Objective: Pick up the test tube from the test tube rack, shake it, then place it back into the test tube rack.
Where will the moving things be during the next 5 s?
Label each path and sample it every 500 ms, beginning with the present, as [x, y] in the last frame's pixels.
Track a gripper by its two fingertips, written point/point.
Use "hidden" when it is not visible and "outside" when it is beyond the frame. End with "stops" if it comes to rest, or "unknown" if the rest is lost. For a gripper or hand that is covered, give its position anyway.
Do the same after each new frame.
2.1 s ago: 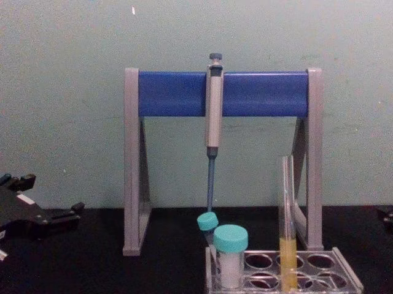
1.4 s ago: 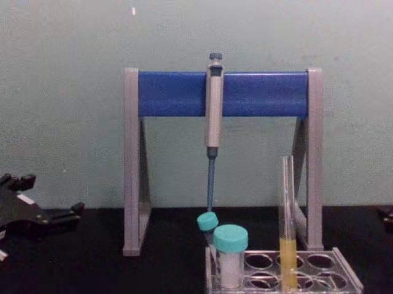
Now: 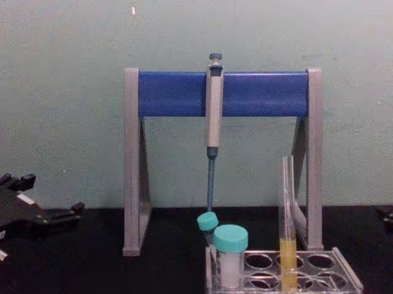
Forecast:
robot's right gripper: [381, 210]/outside [381, 210]/outside [381, 210]/outside [381, 212]/outside [370, 219]/outside [332, 217]/[365, 203] [289, 221]/[318, 206] [263, 214]/[292, 200] [261, 214]/[289, 200] [265, 211]/[284, 202] [274, 208]/[280, 205]

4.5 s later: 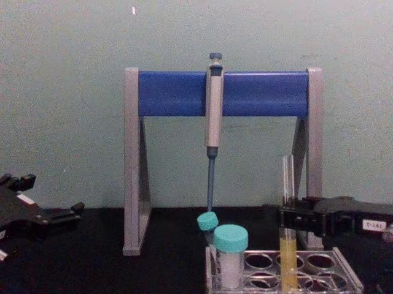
glass test tube with yellow liquid: [288, 228] [287, 227] [287, 227] [289, 202] [292, 170] [291, 147] [309, 158] [326, 170] [296, 153] [295, 143] [314, 152]
robot's right gripper: [265, 211]/[284, 202] [274, 208]/[280, 205] [274, 208]/[280, 205] [276, 198]/[282, 193] [287, 150]/[295, 146] [281, 123]/[288, 120] [302, 125]/[310, 122] [313, 144]/[320, 140] [276, 131]/[283, 128] [287, 120]/[295, 118] [304, 124]/[313, 120]

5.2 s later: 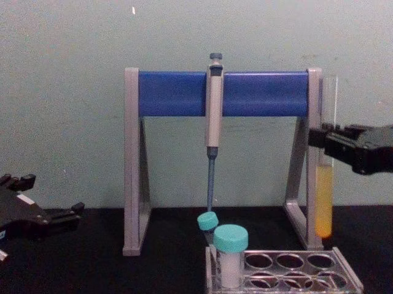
glass test tube with yellow liquid: [325, 157] [293, 166] [288, 145] [301, 142] [301, 158] [289, 167] [282, 145] [292, 138] [295, 138] [294, 137] [294, 143]
robot's right gripper: [314, 135]/[322, 131] [284, 146]/[292, 142] [274, 119]/[282, 116] [292, 119]/[301, 117] [311, 134]/[320, 130] [274, 142]/[282, 139] [268, 118]/[277, 116] [285, 116]/[294, 114] stops

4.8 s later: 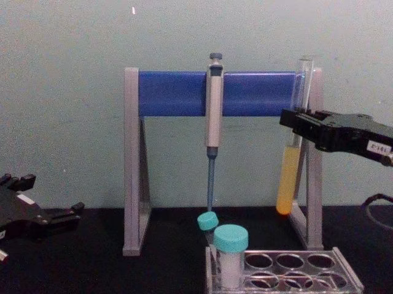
glass test tube with yellow liquid: [294, 137] [295, 152] [295, 167] [295, 180] [294, 196] [293, 212] [292, 220] [291, 223] [290, 226] [288, 228] [285, 228]
robot's right gripper: [286, 114]/[295, 112] [286, 125]/[294, 123] [287, 144]/[296, 141] [284, 156]/[293, 152] [281, 173]/[290, 169] [281, 189]/[290, 185] [281, 202]/[290, 198] [278, 209]/[287, 205] [278, 210]/[287, 206] [275, 211]/[288, 205] [264, 214]/[296, 200]

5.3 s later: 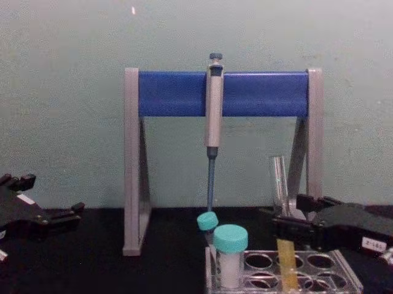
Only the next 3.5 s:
robot's right gripper: [262, 216]/[300, 199] [297, 209]/[336, 191] [372, 213]/outside [367, 249]/outside [356, 262]/outside stops

